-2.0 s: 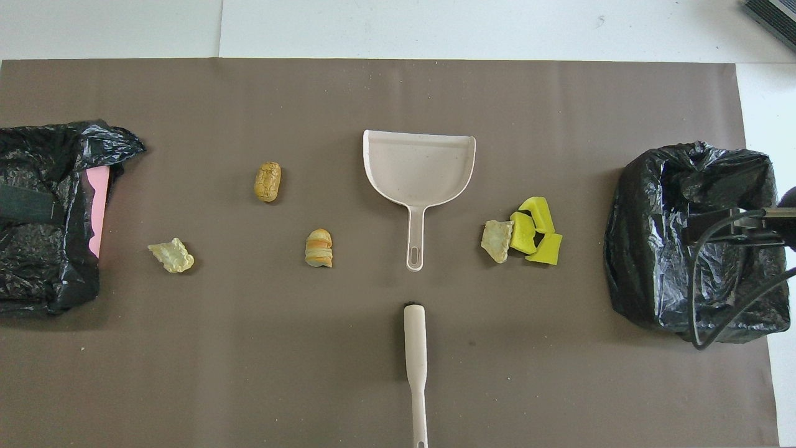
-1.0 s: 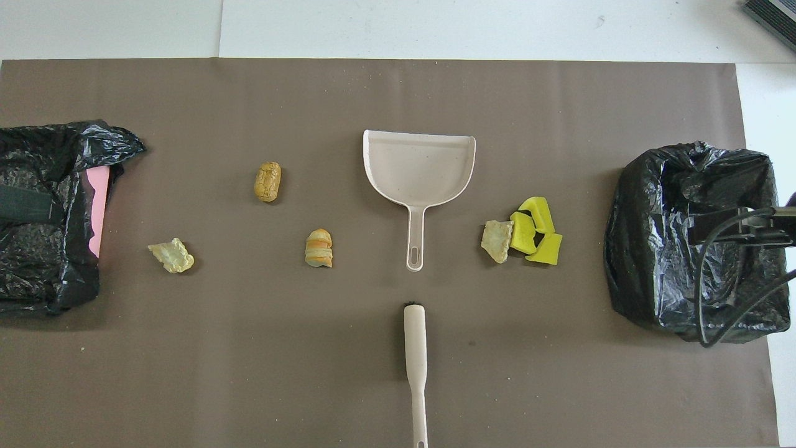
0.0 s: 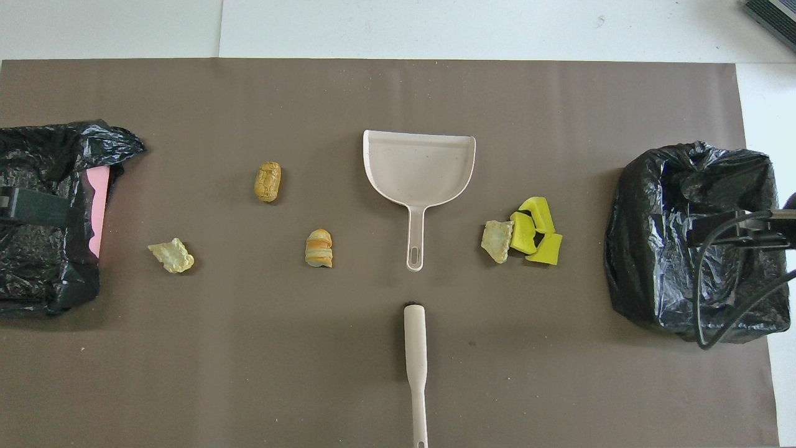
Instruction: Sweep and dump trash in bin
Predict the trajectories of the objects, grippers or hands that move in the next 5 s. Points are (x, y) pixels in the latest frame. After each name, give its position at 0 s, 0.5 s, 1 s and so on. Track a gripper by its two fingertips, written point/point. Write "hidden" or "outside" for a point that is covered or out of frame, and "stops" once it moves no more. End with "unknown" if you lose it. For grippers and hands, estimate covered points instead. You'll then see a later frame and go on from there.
beige hand brush: (417, 371) (417, 371) (417, 371) (417, 371) (417, 371) (417, 371) (417, 371) (416, 372) (382, 358) (293, 321) (194, 294)
robot's left gripper: (69, 217)/outside (127, 247)/(52, 234) (250, 309)/(179, 296) (371, 364)/(309, 353) (424, 404)/(371, 395) (436, 413)/(386, 406) (441, 420)/(393, 417) (427, 418)/(406, 417) (406, 407)/(392, 408) (314, 359)/(299, 364) (209, 315)/(195, 323)
robot's right gripper: (761, 242)/(691, 238) (761, 242)/(691, 238) (761, 243)/(691, 239) (761, 243)/(691, 239) (760, 244)/(691, 240) (759, 244)/(690, 240) (759, 245)/(690, 241) (758, 245)/(689, 242) (754, 246)/(685, 243) (698, 227)/(631, 226) (572, 191)/(515, 186)

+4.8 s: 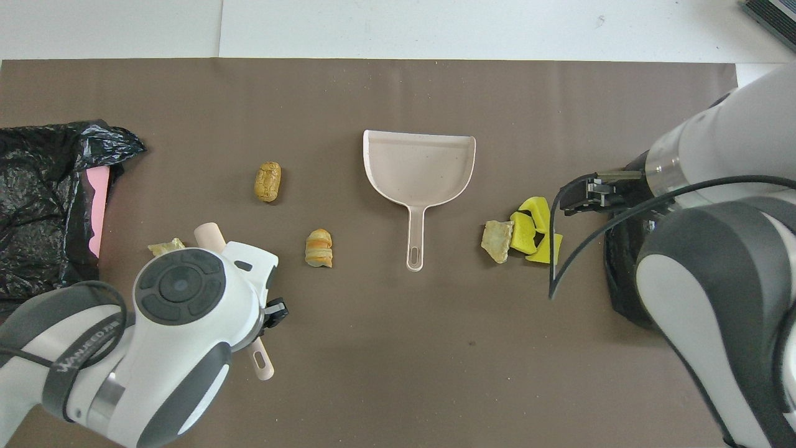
beige dustpan: (419, 182) (419, 182) (419, 182) (419, 182) (419, 182) (420, 177) (419, 173) (411, 209) (403, 247) (389, 267) (386, 268)
beige hand brush: (234, 297) (154, 290) (149, 288) (194, 279) (241, 269) (259, 257) (238, 231) (218, 213) (225, 219) (259, 250) (310, 286)
golden oblong bread roll: (267, 182) (267, 182) (267, 182) (267, 182) (267, 182) (267, 182) (267, 182) (267, 182) (273, 185) (303, 206) (356, 239)
striped croissant: (320, 249) (320, 249) (320, 249) (320, 249) (320, 249) (320, 249) (320, 249) (320, 249) (320, 249) (329, 258) (369, 291)
pale pastry piece: (172, 255) (172, 255) (172, 255) (213, 245) (258, 236) (285, 235) (282, 235) (282, 235) (283, 235) (294, 247) (338, 285)
robot's left gripper: (259, 330)/(245, 336) (175, 311)/(162, 320) (172, 316)/(159, 324) (205, 309)/(192, 315) (267, 298)/(255, 304) (277, 288)/(264, 291) (239, 274)/(225, 274) (211, 249)/(198, 247) (216, 253)/(204, 250) (248, 284)/(237, 279) (309, 326)/(298, 320)
robot's right gripper: (634, 212)/(571, 209) (500, 185)/(448, 179) (449, 201)/(401, 198) (442, 229)/(396, 228) (437, 236)/(397, 237) (425, 239)/(410, 239) (469, 225)/(454, 232) (483, 240)/(475, 253) (480, 271)/(474, 286) (457, 286)/(452, 301) (455, 287)/(450, 302)

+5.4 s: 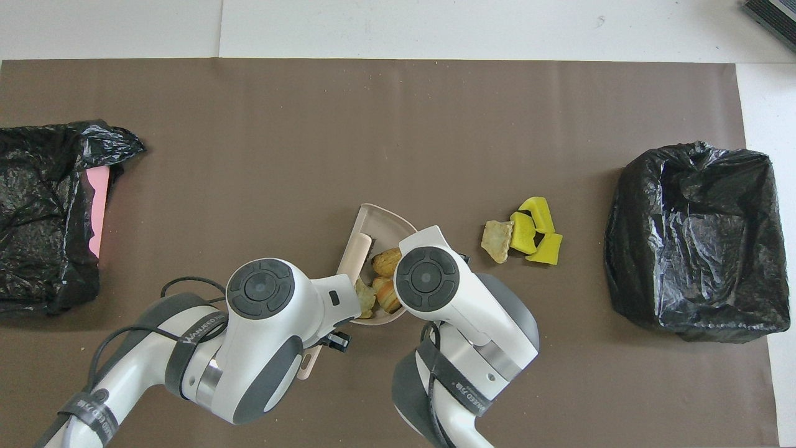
beige dustpan: (386, 268) (404, 254) (497, 233) (625, 217) (717, 228) (748, 246) (766, 258) (768, 257) (772, 254) (777, 250) (759, 235)
beige hand brush: (335, 302) (317, 303) (336, 333) (380, 381) (393, 397) stops
golden oblong bread roll: (389, 260) (404, 243) (498, 223) (619, 207) (713, 216) (751, 227) (755, 236) (712, 241) (673, 245) stops
striped croissant: (388, 294) (402, 281) (496, 265) (617, 253) (717, 262) (760, 268) (785, 273) (762, 274) (738, 275) stops
pale pastry piece: (363, 296) (367, 277) (458, 257) (577, 244) (679, 258) (727, 276) (758, 289) (740, 295) (719, 300) stops
robot's left gripper: (327, 338)/(316, 333) (320, 339)/(306, 338) (333, 360)/(320, 360) (390, 432)/(377, 433) outside outside (420, 416)/(376, 421) (358, 298)/(301, 299) (247, 228)/(182, 224) (104, 214)/(25, 205) (62, 219)/outside
robot's right gripper: (455, 287)/(450, 302) (470, 279)/(464, 294) (560, 255)/(553, 272) (713, 243)/(707, 261) outside outside outside outside outside outside outside

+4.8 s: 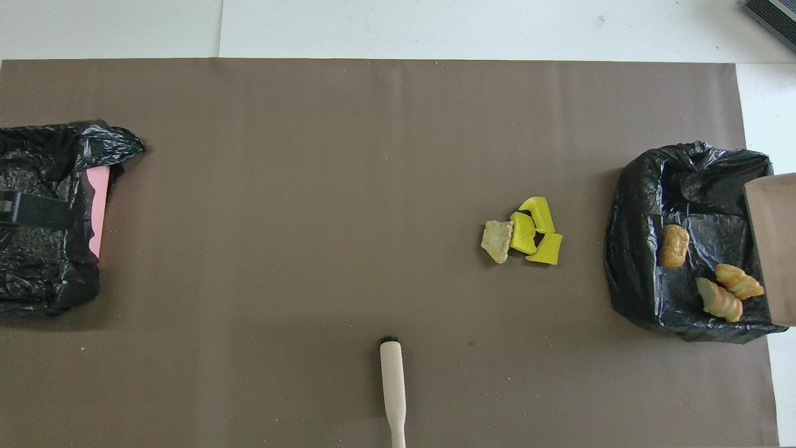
beige dustpan: (781, 249) (719, 211) (607, 171) (499, 149) (421, 154) (384, 169) (384, 172) stops
robot's left gripper: (67, 218)/outside (57, 220)/outside (64, 222)/outside (66, 227)/outside (66, 228)/outside (67, 228)/outside (68, 229)/outside (69, 230)/outside (69, 221)/outside (176, 183)/(107, 171) (310, 187)/(254, 179)
robot's right gripper: outside outside (696, 224)/(680, 240) (530, 224)/(513, 231) (426, 222)/(409, 222) (395, 229)/(380, 229) (394, 230)/(378, 230) (397, 236)/(376, 236) (416, 241)/(368, 242) (415, 306)/(361, 309) (418, 412)/(364, 420)

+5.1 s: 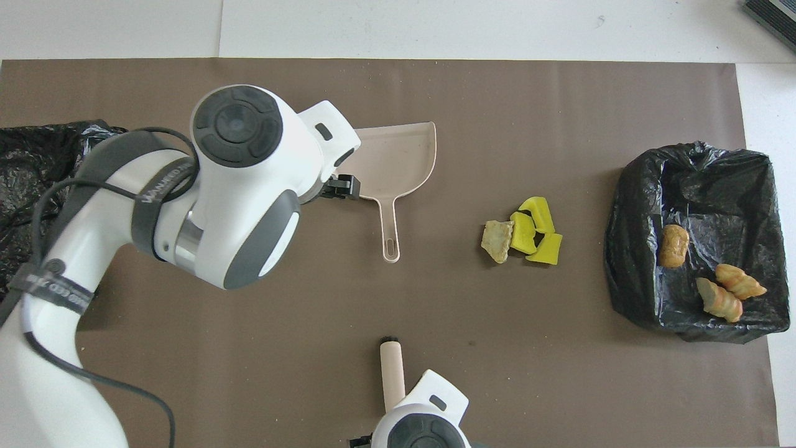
beige dustpan: (383, 175) (383, 175) (383, 175) (381, 172) (364, 165) (370, 200) (379, 229) (390, 240) (393, 246) stops
beige hand brush: (394, 398) (394, 398) (394, 398) (394, 398) (392, 398) (409, 396) (464, 373) (568, 301) (585, 262) (542, 266) (486, 280)
pale pastry piece: (496, 240) (496, 240) (496, 240) (496, 240) (496, 240) (496, 240) (496, 240) (496, 240) (496, 240) (470, 240) (429, 239)
yellow sponge piece: (539, 213) (539, 213) (539, 213) (539, 213) (539, 213) (539, 213) (539, 213) (539, 213) (539, 213) (507, 220) (458, 231)
yellow sponge piece: (522, 233) (522, 233) (522, 233) (522, 233) (522, 233) (522, 233) (522, 233) (522, 233) (522, 233) (490, 238) (441, 246)
yellow sponge piece: (546, 250) (546, 250) (546, 250) (546, 250) (546, 250) (546, 250) (546, 250) (546, 250) (546, 250) (514, 259) (466, 273)
robot's left gripper: (344, 193)/(291, 187) (411, 218)/(364, 218) (407, 218)/(367, 219) (390, 213)/(375, 213) (348, 214)/(333, 207) (328, 231)/(320, 217) (338, 254)/(332, 240) (346, 266)/(341, 251) (346, 272)/(342, 258) stops
robot's right gripper: (424, 432)/(370, 441) outside outside outside outside outside (476, 442)/(461, 444) (575, 359)/(560, 358) (608, 303)/(594, 305) (578, 302)/(565, 305) (508, 320)/(496, 323)

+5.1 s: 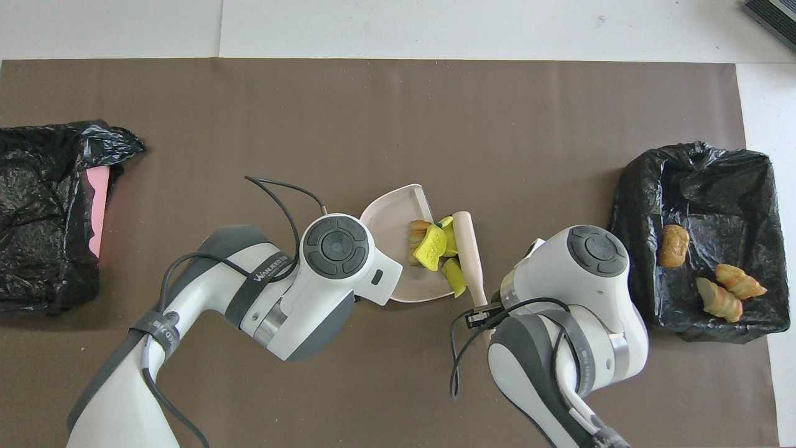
beige dustpan: (391, 249) (389, 249) (386, 245) (350, 224) (261, 200) (152, 194) (61, 200) (15, 207) hidden hidden hidden
beige hand brush: (474, 283) (449, 279) (475, 284) (470, 324) (416, 361) (412, 368) (413, 371) stops
pale pastry piece: (420, 239) (408, 240) (409, 237) (376, 218) (290, 194) (180, 188) (77, 198) (5, 208) hidden (4, 235) (10, 241)
yellow sponge piece: (448, 234) (407, 230) (401, 229) (366, 208) (273, 182) (154, 177) (91, 180) hidden hidden (18, 215) (26, 215)
yellow sponge piece: (430, 248) (392, 246) (387, 248) (354, 229) (262, 208) (148, 207) (87, 212) hidden hidden hidden (4, 224)
yellow sponge piece: (455, 276) (422, 282) (418, 268) (385, 249) (300, 228) (189, 224) (82, 236) (11, 248) hidden (7, 272) (1, 281)
robot's left gripper: (345, 274)/(340, 260) (344, 273)/(339, 258) (339, 269)/(334, 254) (301, 252)/(296, 237) (204, 232)/(199, 216) (82, 232)/(76, 215) outside outside outside outside outside
robot's right gripper: (491, 325)/(479, 327) (465, 326)/(453, 329) (496, 332)/(482, 335) (487, 380)/(471, 380) (425, 417)/(411, 417) (420, 421)/(406, 421) (422, 426)/(409, 427) (428, 423)/(409, 424) (446, 388)/(395, 386) (456, 367)/(402, 365) (503, 334)/(443, 332)

